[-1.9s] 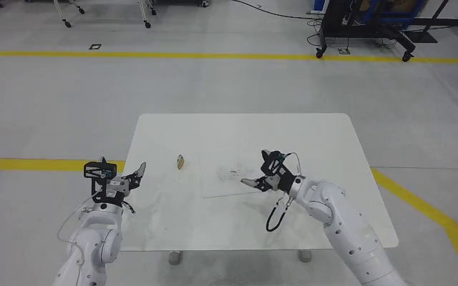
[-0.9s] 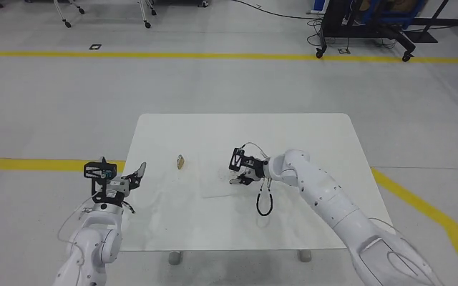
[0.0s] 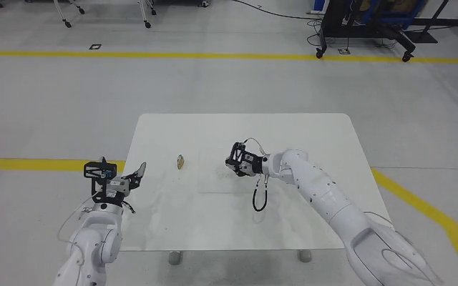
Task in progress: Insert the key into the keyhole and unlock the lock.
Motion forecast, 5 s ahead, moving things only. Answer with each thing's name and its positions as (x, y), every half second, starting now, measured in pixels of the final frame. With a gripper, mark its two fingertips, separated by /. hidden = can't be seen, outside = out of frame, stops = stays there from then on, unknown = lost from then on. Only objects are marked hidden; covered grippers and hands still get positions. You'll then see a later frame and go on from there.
small metal key: (228, 166) (232, 158) (236, 152) (242, 149) (240, 147) (227, 149) (216, 151) (211, 151) (210, 149) (209, 151) (208, 152)
robot's left gripper: (103, 159)/(149, 164) (103, 159)/(149, 164) (103, 159)/(150, 164) (131, 155)/(162, 157) (194, 154)/(174, 132) (200, 152)/(182, 146) (204, 152)/(194, 151) (208, 156)/(206, 157) stops
robot's right gripper: (226, 165)/(226, 165) (227, 164)/(227, 163) (245, 143)/(246, 143) (248, 142)/(248, 142) (248, 142)/(248, 142) (243, 146)/(243, 146) (217, 147)/(217, 146) (213, 145)/(213, 145) (213, 144)/(213, 144) (211, 147)/(211, 147) (210, 149)/(210, 149)

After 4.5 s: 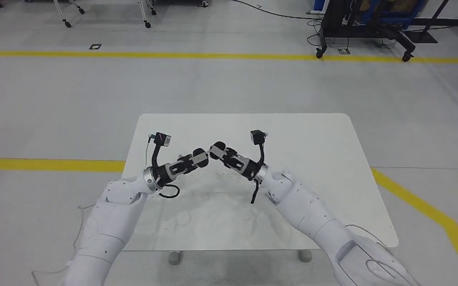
small metal key: (209, 151) (208, 152) (208, 153) (208, 152) (208, 152) (216, 165) (221, 180) (223, 183) (228, 172) (259, 162) (282, 157)
robot's left gripper: (208, 154)/(207, 154) (208, 154)/(207, 154) (208, 154)/(208, 154) (208, 153)/(208, 153) (205, 150)/(205, 150) (217, 171)/(217, 171) (221, 182)/(221, 182) (221, 183)/(221, 183) (215, 168)/(215, 170) (176, 136)/(191, 147) (173, 152)/(193, 173)
robot's right gripper: (211, 147)/(211, 147) (210, 149)/(210, 149) (210, 151)/(210, 151) (210, 154)/(210, 151) (214, 159)/(214, 152) (233, 168)/(234, 168) (225, 184)/(226, 184) (222, 183)/(222, 183) (226, 176)/(226, 176) (271, 154)/(271, 154) (284, 158)/(284, 158)

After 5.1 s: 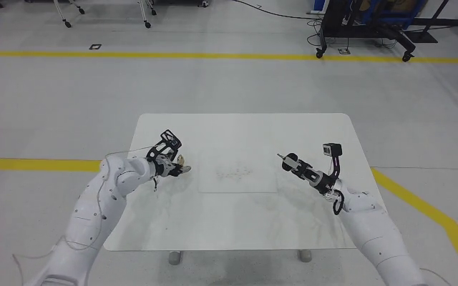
small metal key: (282, 157) (282, 157) (282, 157) (276, 155) (271, 152) (244, 154) (205, 160) (204, 148) (210, 135) (208, 138) (222, 125)
brass padlock: (180, 162) (180, 162) (182, 161) (187, 151) (191, 141) (196, 137) (201, 137) (204, 138) (203, 139) (205, 138) (208, 141)
robot's left gripper: (176, 154)/(192, 171) (178, 154)/(186, 161) (183, 158)/(184, 159) (184, 148)/(185, 148) (191, 133)/(191, 133) (186, 123)/(186, 122) (200, 132)/(200, 132) (202, 134)/(201, 133) (203, 136)/(203, 135) (203, 135)/(203, 135) (208, 141)/(208, 141)
robot's right gripper: (284, 158)/(284, 158) (284, 158)/(284, 158) (284, 158)/(284, 158) (284, 158)/(284, 158) (283, 157)/(283, 157) (244, 149)/(244, 149) (203, 164)/(203, 163) (205, 148)/(205, 148) (219, 127)/(219, 127) (207, 143)/(207, 143) (224, 126)/(224, 126)

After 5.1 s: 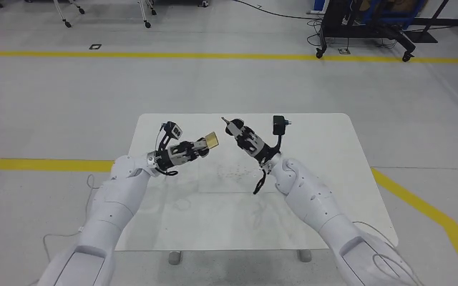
small metal key: (225, 121) (219, 130) (208, 144) (216, 144) (219, 150) (217, 154) (216, 149) (216, 145) (215, 142) (213, 140) (215, 143)
brass padlock: (209, 142) (207, 148) (198, 153) (198, 146) (206, 141) (209, 138) (206, 136) (207, 138) (205, 133) (202, 127) (204, 132)
robot's left gripper: (209, 142)/(209, 142) (215, 155)/(215, 155) (204, 146)/(203, 146) (203, 138)/(203, 138) (209, 134)/(209, 134) (213, 133)/(213, 133) (209, 130)/(209, 130) (210, 132)/(210, 132) (208, 130)/(208, 130) (202, 120)/(202, 120) (207, 132)/(207, 131)
robot's right gripper: (228, 123)/(228, 123) (218, 129)/(218, 129) (212, 145)/(212, 145) (216, 145)/(216, 145) (224, 152)/(224, 152) (219, 155)/(219, 155) (219, 149)/(219, 149) (219, 145)/(219, 145) (218, 140)/(218, 140) (214, 140)/(214, 140) (210, 148)/(210, 148)

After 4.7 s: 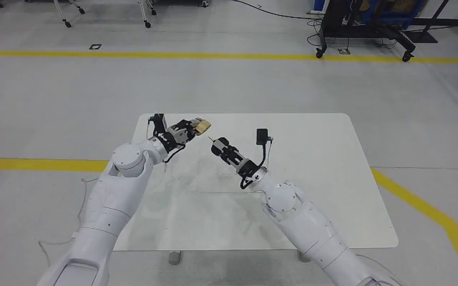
small metal key: (212, 140) (217, 146) (218, 154) (216, 162) (217, 161) (218, 159) (219, 158) (218, 156) (224, 170) (225, 175) (225, 177)
brass padlock: (201, 126) (205, 136) (208, 146) (209, 153) (209, 153) (209, 153) (211, 153) (210, 151) (211, 158) (213, 163) (214, 167)
robot's left gripper: (202, 121)/(202, 120) (210, 136)/(210, 136) (210, 143)/(210, 142) (211, 150)/(211, 150) (212, 151)/(212, 151) (211, 151)/(211, 150) (213, 152)/(213, 152) (213, 150)/(213, 150) (212, 154)/(212, 153) (220, 166)/(220, 165) (220, 167)/(220, 167)
robot's right gripper: (214, 140)/(215, 141) (221, 147)/(222, 147) (213, 156)/(213, 155) (219, 164)/(219, 163) (218, 161)/(218, 160) (219, 158)/(219, 158) (219, 159)/(219, 158) (215, 159)/(215, 159) (224, 170)/(224, 170) (221, 179)/(221, 179) (222, 178)/(222, 177)

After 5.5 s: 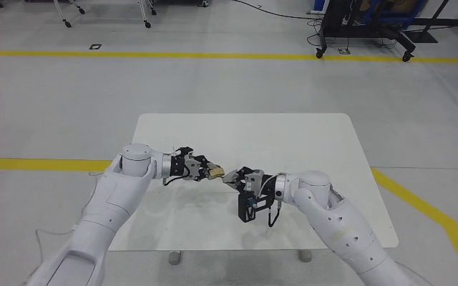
small metal key: (224, 178) (223, 174) (223, 169) (225, 165) (227, 162) (226, 159) (224, 157) (223, 155) (222, 153) (222, 151) (221, 149)
brass padlock: (215, 171) (215, 164) (215, 161) (215, 162) (213, 157) (213, 154) (213, 152) stops
robot's left gripper: (221, 169)/(222, 169) (221, 161)/(221, 161) (219, 158)/(219, 158) (219, 158)/(219, 158) (218, 153)/(218, 153) (216, 145)/(216, 145) (216, 146)/(216, 146) (216, 145)/(216, 145) (217, 146)/(217, 146) (218, 147)/(218, 147) (214, 144)/(214, 144)
robot's right gripper: (223, 178)/(223, 178) (224, 174)/(224, 174) (225, 170)/(225, 170) (225, 166)/(225, 166) (228, 162)/(228, 161) (221, 159)/(221, 159) (224, 156)/(224, 155) (224, 154)/(224, 154) (223, 154)/(223, 153) (222, 152)/(222, 152) (221, 159)/(221, 146)

